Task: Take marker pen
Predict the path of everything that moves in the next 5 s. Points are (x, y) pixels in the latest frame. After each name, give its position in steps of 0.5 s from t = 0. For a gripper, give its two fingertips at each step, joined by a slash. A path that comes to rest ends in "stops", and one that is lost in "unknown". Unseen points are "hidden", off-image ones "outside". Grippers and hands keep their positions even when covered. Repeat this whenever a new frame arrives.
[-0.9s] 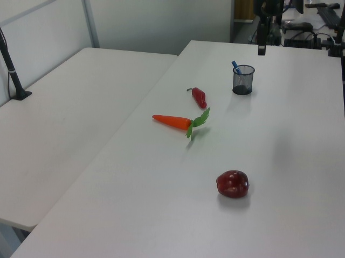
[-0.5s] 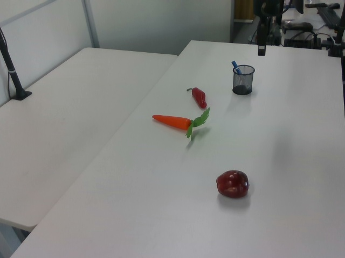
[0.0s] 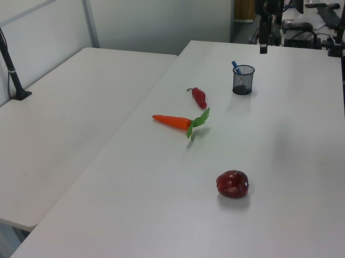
blue and white marker pen: (240, 76) (240, 76) (240, 76) (240, 76) (240, 76) (240, 75) (239, 67) (240, 44) (244, 63) (251, 101) (252, 126)
gripper: (265, 41)/(263, 53) (257, 44)/(254, 55) (250, 48)/(245, 59) (239, 57)/(235, 65) (235, 61)/(232, 65) (233, 62)/(232, 65) (231, 53)/(229, 55) (234, 22)/(232, 24) (232, 46)/(230, 48) (234, 87)/(233, 90) (235, 116)/(234, 118)

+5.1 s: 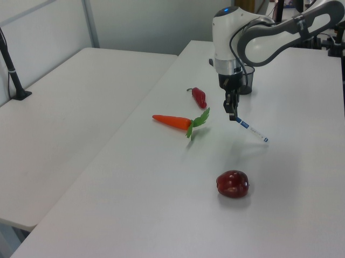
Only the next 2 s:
blue and white marker pen: (252, 130) (251, 133) (246, 140) stops
gripper: (234, 117)/(233, 120) (234, 119)/(233, 123) (234, 110)/(229, 123) (236, 86)/(231, 100) (263, 45)/(256, 58)

